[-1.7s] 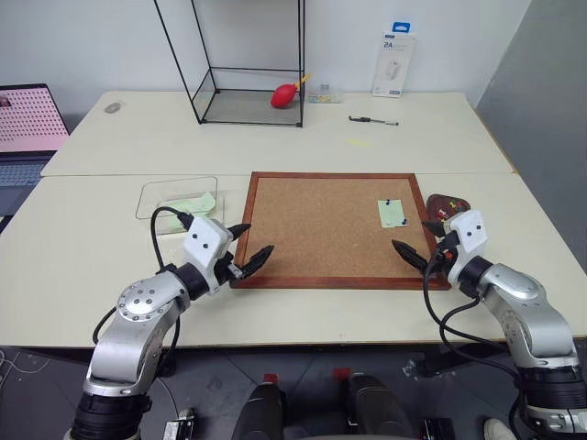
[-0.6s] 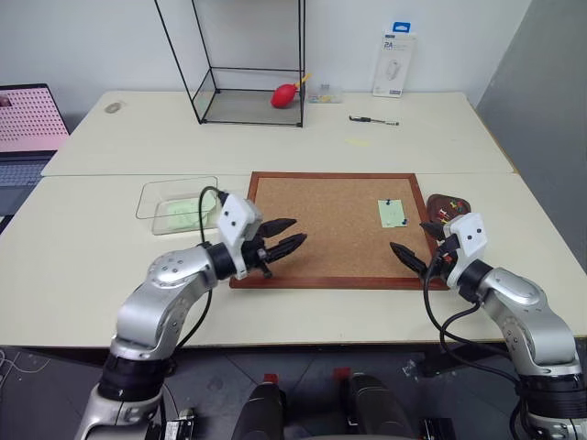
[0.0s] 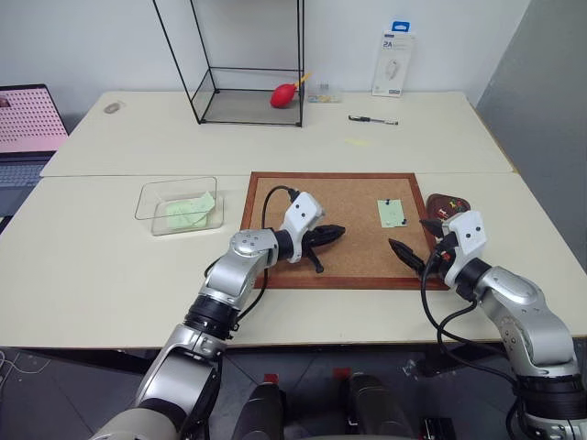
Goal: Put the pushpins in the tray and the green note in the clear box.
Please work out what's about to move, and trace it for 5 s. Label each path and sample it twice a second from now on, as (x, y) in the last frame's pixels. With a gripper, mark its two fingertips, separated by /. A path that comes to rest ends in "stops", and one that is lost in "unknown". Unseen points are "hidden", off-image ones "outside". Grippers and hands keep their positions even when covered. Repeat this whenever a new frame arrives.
blue pushpin: (388, 202) hidden hidden (388, 202) (388, 198) (389, 191) hidden hidden (448, 211) hidden hidden
left gripper: (344, 227)/(346, 230) (345, 235)/(347, 238) (345, 241)/(347, 243) stops
right gripper: (388, 239)/(419, 220) (382, 215)/(409, 201) (381, 201)/(400, 193) (384, 202)/(392, 199) (386, 198)/(390, 196) (399, 190)/(403, 188) (448, 198)/(452, 196) (442, 211)/(453, 206) (448, 208)/(465, 198) (424, 216)/(447, 208) (406, 222)/(425, 216)

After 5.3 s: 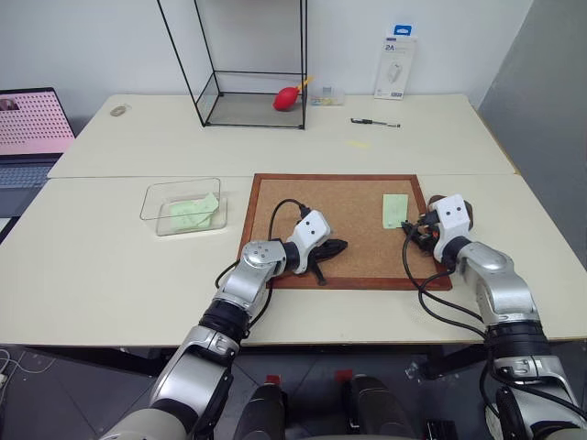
green paper note: (394, 211) (394, 211) (394, 211) (394, 211) (394, 211) (394, 211) (394, 212) (393, 214) (397, 202) (399, 193) (385, 195)
dark pushpin: (405, 222) (405, 222) (408, 205) hidden hidden hidden hidden (454, 219) hidden hidden hidden
left gripper: (347, 242)/(349, 245) (347, 242)/(349, 245) (346, 242)/(348, 245) (346, 242)/(348, 245) (347, 242)/(349, 245) (346, 242)/(348, 245) (346, 242)/(348, 245) (346, 242)/(348, 245) (345, 242)/(347, 245) (347, 239)/(349, 241) (355, 224)/(361, 223)
right gripper: (401, 224)/(415, 219) (404, 222)/(407, 219) (405, 205)/(410, 203) (453, 214)/(458, 212) (449, 218)/(454, 215) (448, 205)/(470, 196) (414, 212)/(435, 200) (382, 224)/(396, 216) (386, 213)/(394, 209) (387, 206)/(391, 203) (376, 211)/(379, 207)

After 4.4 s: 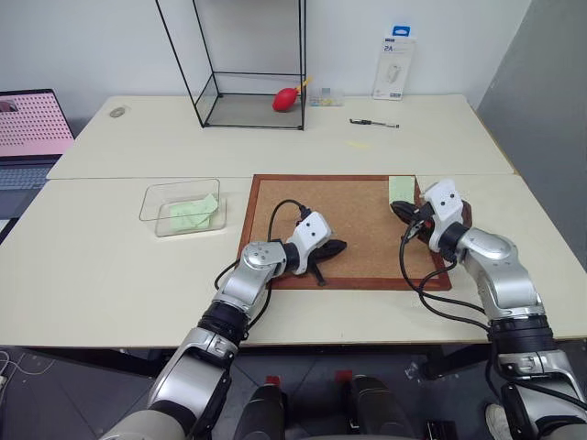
green paper note: (402, 192) (388, 194) (373, 196) (365, 198) (363, 199) (359, 201) (355, 205) (356, 213) (357, 214) (347, 207) (283, 173)
left gripper: (345, 242)/(347, 245) (353, 227)/(359, 227) (362, 211)/(371, 209) (364, 205)/(374, 201) (364, 203)/(371, 200) (364, 204)/(367, 202) (360, 206)/(362, 204) (362, 213)/(363, 211) (362, 215)/(364, 213) (352, 207)/(353, 205) (286, 175)/(287, 173)
right gripper: (390, 205)/(393, 202) (378, 210)/(382, 206) (366, 215)/(370, 211) (359, 218)/(362, 214) (356, 219)/(359, 215) (356, 213)/(359, 210) (390, 196)/(393, 192) (439, 208)/(443, 205) (446, 215)/(453, 211) (434, 208)/(457, 195) (391, 196)/(419, 168)

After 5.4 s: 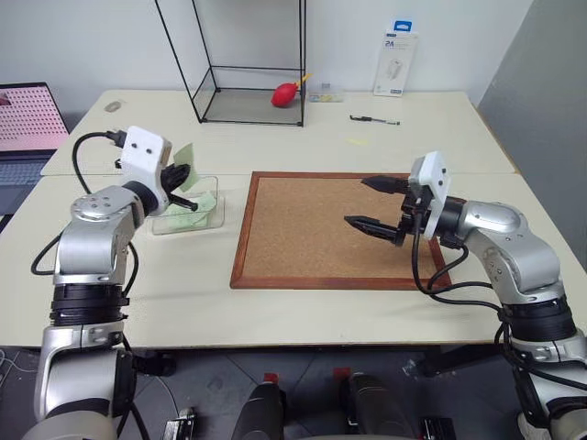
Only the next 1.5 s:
green paper note: (186, 167) (174, 190) hidden hidden
left gripper: (189, 169)/(190, 166) (178, 190)/(180, 187) (215, 185)/(226, 192) (244, 181)/(263, 196)
right gripper: (344, 217)/(360, 181) (326, 229)/(341, 192) (344, 233)/(364, 200) (359, 236)/(382, 207)

